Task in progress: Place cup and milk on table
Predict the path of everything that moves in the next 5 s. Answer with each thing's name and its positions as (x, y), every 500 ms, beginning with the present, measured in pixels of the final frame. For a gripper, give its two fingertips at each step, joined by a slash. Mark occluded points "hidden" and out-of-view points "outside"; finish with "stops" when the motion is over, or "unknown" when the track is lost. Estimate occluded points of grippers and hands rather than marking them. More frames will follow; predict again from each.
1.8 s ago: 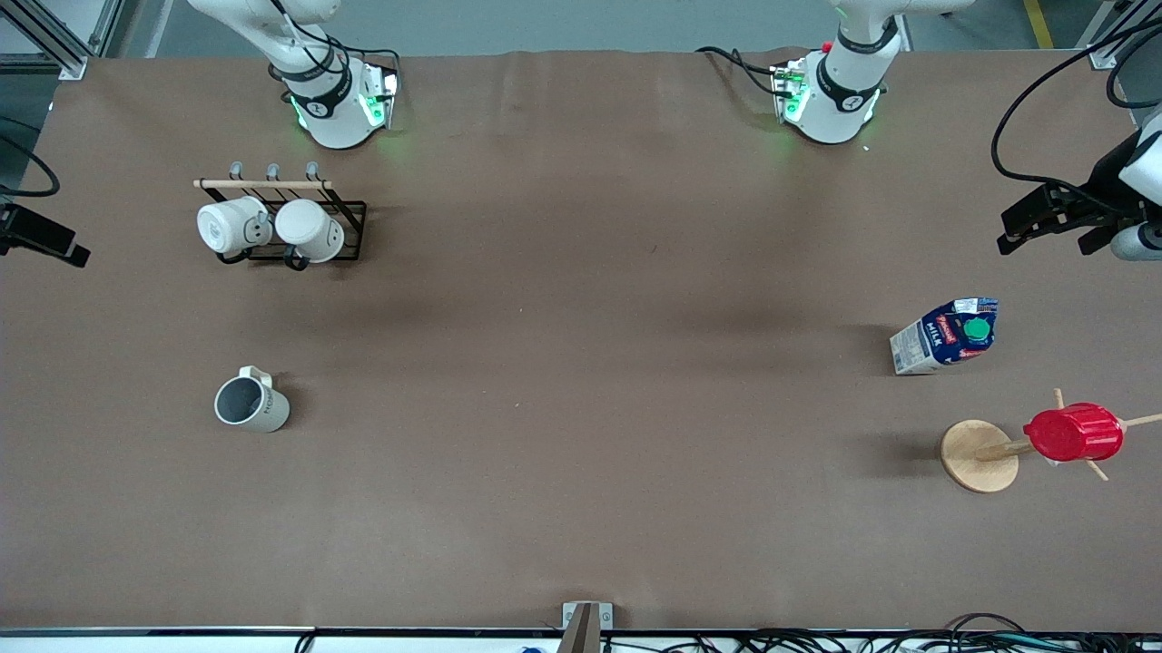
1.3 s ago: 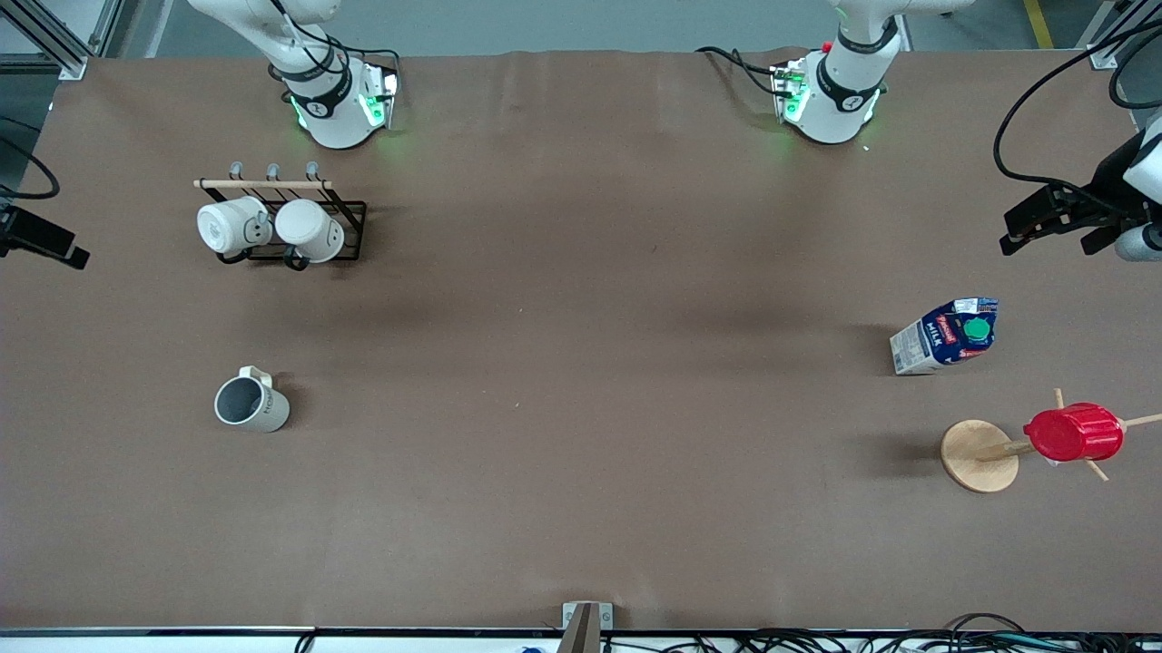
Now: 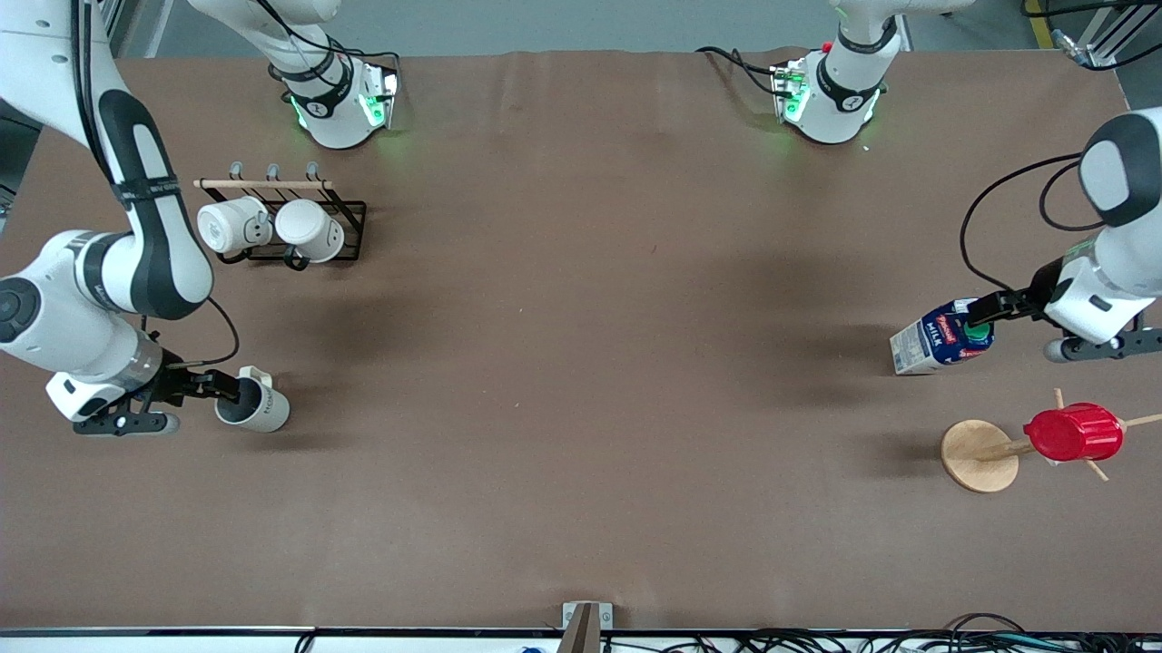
grey mug: (251, 401) (252, 401) (254, 401) (279, 402) (383, 394) (520, 371) (575, 351) (587, 345) (596, 341) stops
blue and white milk carton: (944, 337) (944, 337) (944, 337) (944, 337) (950, 337) (947, 340) (887, 344) (788, 343) (704, 341) (674, 334) hidden
robot's left gripper: (973, 322)/(1031, 315) (952, 337)/(1007, 330) (943, 340)/(997, 333) (944, 338)/(990, 332) (960, 336)/(979, 333) (983, 337)/(1003, 335) (900, 349)/(918, 349) (788, 344)/(806, 343) (713, 339)/(729, 337) (680, 331)/(696, 329) (668, 332)/(684, 331)
robot's right gripper: (180, 400)/(233, 398) (196, 402)/(245, 398) (222, 403)/(240, 402) (235, 403)/(237, 403) (361, 395)/(363, 395) (516, 363)/(518, 364) (565, 336)/(567, 337) (573, 337)/(578, 338) (538, 339)/(576, 353) (345, 310)/(401, 340) (143, 264)/(208, 295)

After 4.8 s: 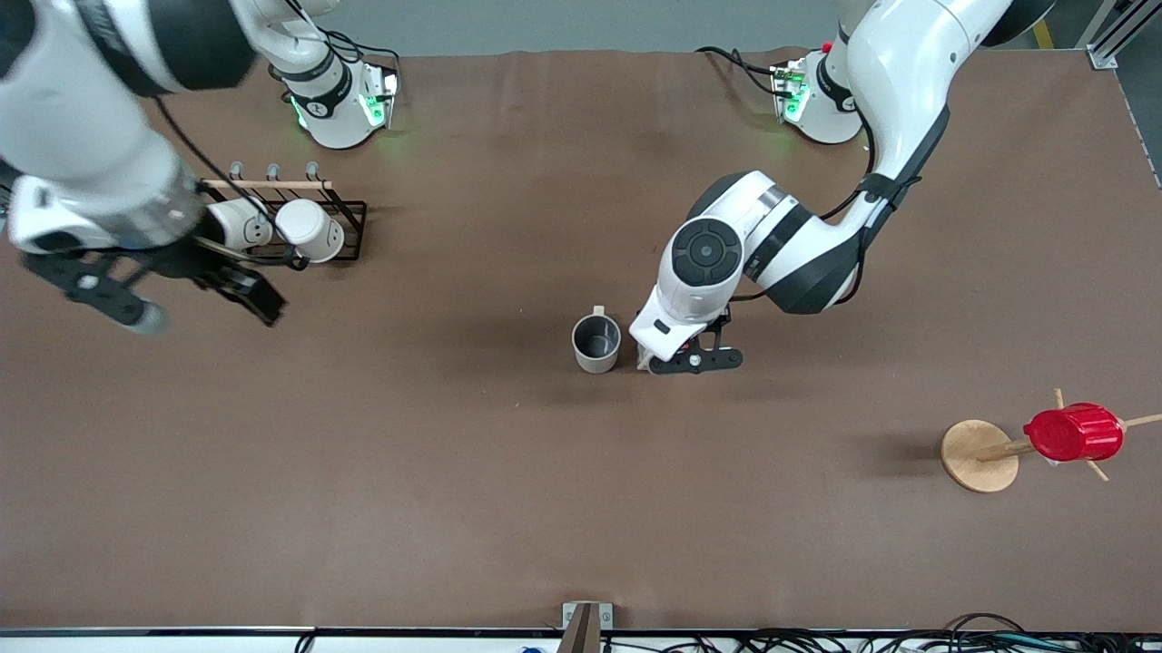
robot's left gripper: (670, 332)/(687, 330) (661, 328)/(677, 327) (657, 329)/(682, 328) (641, 332)/(696, 329) (704, 347)/(765, 334) (869, 338)/(936, 330) (977, 284)/(1048, 284) (975, 278)/(1046, 279) (985, 254)/(1059, 255) (980, 253)/(1055, 252) (975, 254)/(1050, 252)
robot's right gripper: (203, 282)/(263, 316) (56, 237)/(130, 262) (40, 241)/(110, 261) (12, 240)/(84, 257) (17, 240)/(89, 257) (17, 240)/(89, 257) stops

